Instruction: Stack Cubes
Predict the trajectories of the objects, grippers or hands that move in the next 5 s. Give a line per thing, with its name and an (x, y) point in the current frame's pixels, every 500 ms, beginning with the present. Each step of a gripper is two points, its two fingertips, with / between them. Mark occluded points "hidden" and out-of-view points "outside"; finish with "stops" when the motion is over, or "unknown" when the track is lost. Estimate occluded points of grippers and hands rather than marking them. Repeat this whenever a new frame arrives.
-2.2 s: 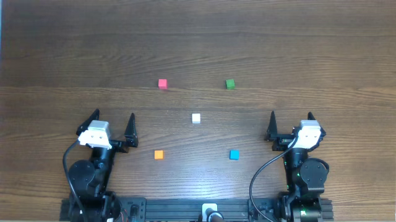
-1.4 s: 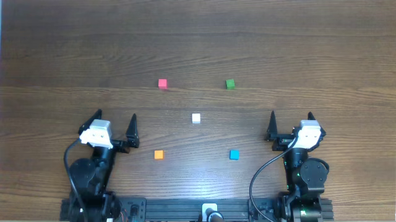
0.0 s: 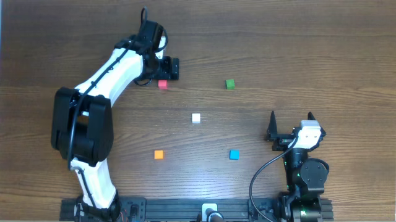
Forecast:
left gripper: (157, 67)/(175, 67) (156, 76)/(173, 76) (157, 83)/(173, 83) (158, 84)/(168, 84) (160, 84)/(171, 84) (190, 104)/(201, 104) (194, 114)/(204, 114) (192, 116)/(202, 116) stops

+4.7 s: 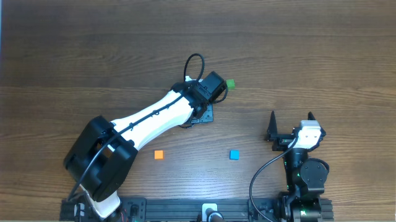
left gripper: (191, 116)/(201, 116) (191, 116)/(201, 116) (191, 116)/(201, 116) (190, 116)/(203, 116) (177, 128)/(193, 127) (158, 147)/(175, 146) (150, 155)/(168, 153) (151, 155)/(167, 154) (151, 155)/(167, 155) (153, 155)/(165, 155) (157, 149)/(168, 149)

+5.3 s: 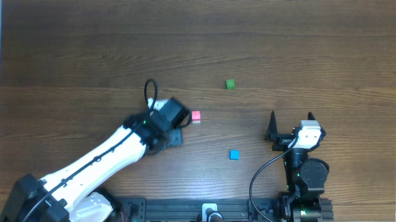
left gripper: (163, 141)/(174, 140) (173, 129)/(184, 129) (183, 120)/(193, 120) (191, 112)/(201, 112) (191, 113)/(201, 113) (191, 113)/(200, 113) (191, 113)/(200, 113) (189, 113)/(202, 113) (171, 94)/(191, 93) (133, 61)/(161, 58) (76, 46)/(118, 49)

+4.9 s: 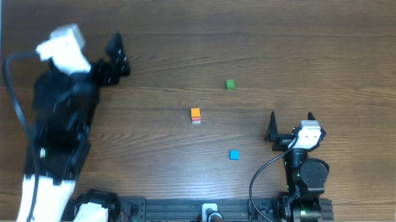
left gripper: (75, 30)/(118, 33) (79, 92)/(118, 93) (89, 104)/(126, 108) (96, 106)/(131, 110) (100, 109)/(133, 113) stops
right gripper: (273, 111)/(310, 112) (273, 111)/(310, 112) (273, 111)/(310, 112) (273, 111)/(310, 112) (273, 111)/(310, 112) (270, 110)/(307, 108) (268, 110)/(304, 105) (264, 101)/(300, 96) (256, 78)/(292, 75) (231, 76)/(258, 74) (221, 79)/(245, 77)

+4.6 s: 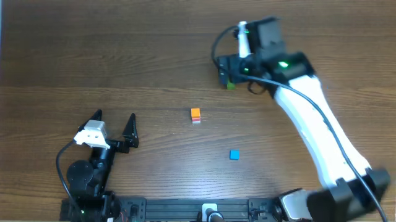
right gripper: (223, 77)/(247, 76) (221, 79)/(244, 78) (219, 81)/(242, 80) (218, 83)/(239, 82) (222, 83)/(237, 82) (225, 83)/(236, 83) (225, 84)/(235, 83) (225, 84)/(235, 84) (225, 83)/(235, 83) (204, 95)/(215, 94) (188, 108)/(199, 107)

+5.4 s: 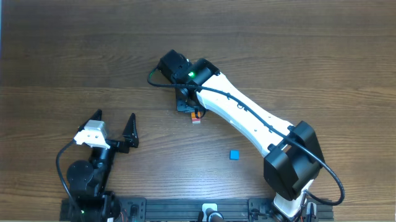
right gripper: (188, 109)/(198, 108) (186, 111)/(196, 111) (188, 112)/(198, 111) (188, 111)/(198, 111) (188, 111)/(198, 110) (189, 111)/(199, 111) (189, 112)/(200, 112) (184, 117)/(205, 115) (215, 152)/(237, 151) (224, 157)/(242, 157) (228, 156)/(239, 155)

